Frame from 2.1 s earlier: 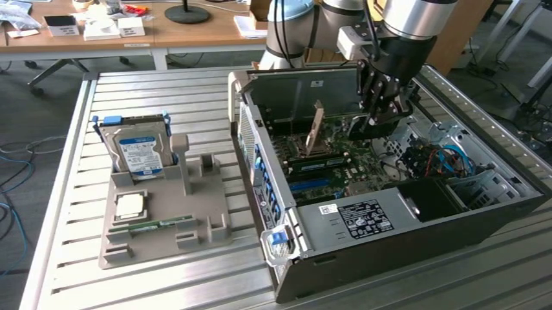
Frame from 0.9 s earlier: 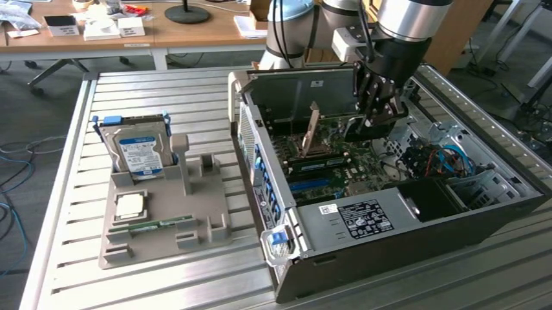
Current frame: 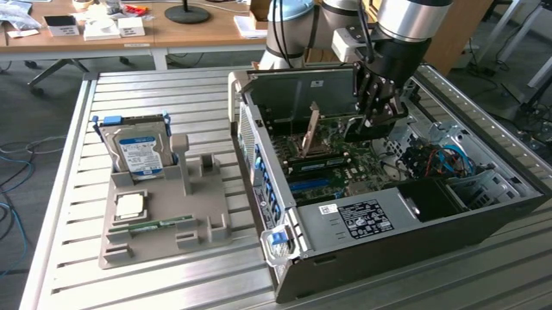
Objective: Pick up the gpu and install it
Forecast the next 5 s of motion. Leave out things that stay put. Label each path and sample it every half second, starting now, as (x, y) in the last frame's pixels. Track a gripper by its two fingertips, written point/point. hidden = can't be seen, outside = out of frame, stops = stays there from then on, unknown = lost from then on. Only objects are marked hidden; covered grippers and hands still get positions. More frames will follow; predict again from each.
graphics card with metal bracket: (349, 130) (349, 130) (348, 131) (348, 131) (347, 132) (345, 133) (344, 135) (342, 136) (340, 139) (339, 141) (337, 143)
gripper: (361, 120)/(365, 127) (361, 120)/(365, 127) (360, 121)/(364, 128) (360, 121)/(364, 128) (360, 122)/(364, 129) (359, 123)/(363, 131) (359, 123)/(363, 131) (356, 125)/(360, 132) (353, 128)/(357, 135) (352, 131)/(356, 138) (351, 133)/(355, 140)

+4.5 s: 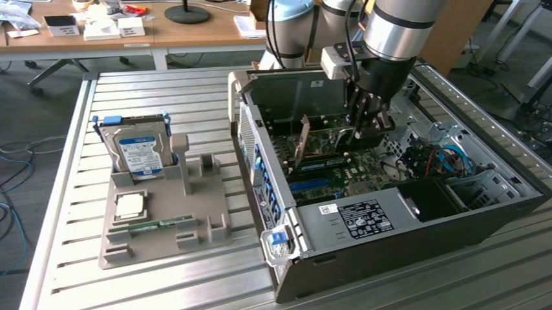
graphics card with metal bracket: (339, 141) (337, 143) (335, 146) (333, 149) (330, 153) (328, 155) (327, 157) (326, 158) (325, 160) stops
gripper: (352, 131)/(356, 138) (351, 133)/(355, 140) (350, 136)/(353, 143) (348, 139)/(351, 146) (341, 146)/(344, 153) (341, 146)/(344, 154) (340, 147)/(343, 154) (340, 148)/(343, 156) (339, 151)/(342, 158) stops

